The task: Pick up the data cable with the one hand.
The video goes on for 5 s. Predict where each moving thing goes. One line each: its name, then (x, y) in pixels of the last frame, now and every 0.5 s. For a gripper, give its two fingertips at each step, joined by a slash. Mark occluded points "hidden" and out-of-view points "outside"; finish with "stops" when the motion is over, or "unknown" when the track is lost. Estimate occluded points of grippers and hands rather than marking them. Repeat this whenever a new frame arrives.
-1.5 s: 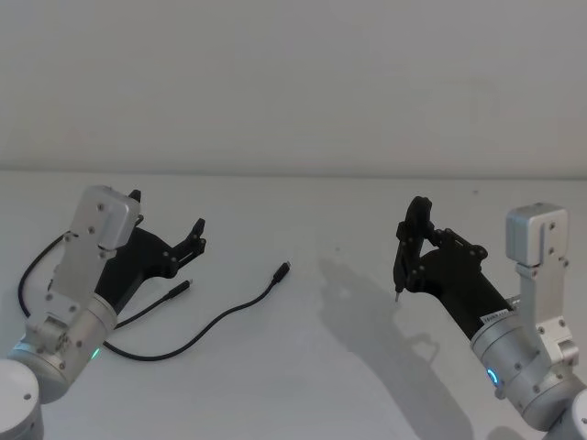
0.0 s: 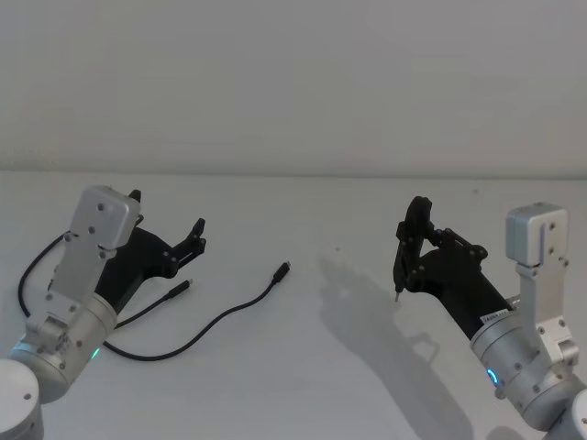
black electric screwdriver: (410, 242) (392, 226) (374, 210) (355, 193) (343, 179) (339, 179) (335, 184) (334, 187) (330, 191) (324, 192) (319, 192)
robot's left gripper: (138, 189)/(199, 219) (149, 195)/(208, 225) (189, 232)/(241, 267) (199, 266)/(245, 305) (191, 276)/(236, 315) (209, 289)/(250, 328) (212, 286)/(252, 324) (215, 285)/(254, 321) (225, 291)/(248, 313) (231, 300)/(236, 305) (232, 301)/(235, 303)
robot's right gripper: (402, 222)/(419, 217) (397, 219)/(413, 214) (369, 196)/(385, 190) (347, 178)/(362, 173) (336, 162)/(350, 156) (332, 162)/(346, 156) (330, 165)/(344, 159) (329, 167)/(342, 161) (323, 171)/(337, 165) (317, 173)/(330, 167) (315, 171)/(328, 165)

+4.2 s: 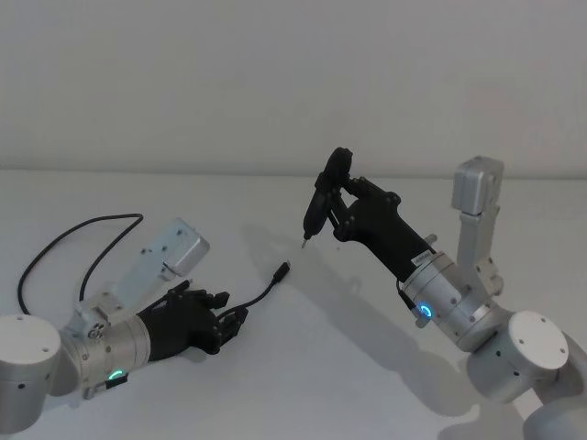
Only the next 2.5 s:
black electric screwdriver: (327, 192) (322, 192) (317, 192) (306, 200) (300, 205) (297, 205)
robot's right gripper: (321, 173)/(334, 167) (317, 171)/(330, 165) (310, 175)/(323, 169) (297, 184)/(309, 178) (291, 187)/(303, 181) (288, 190)/(299, 184)

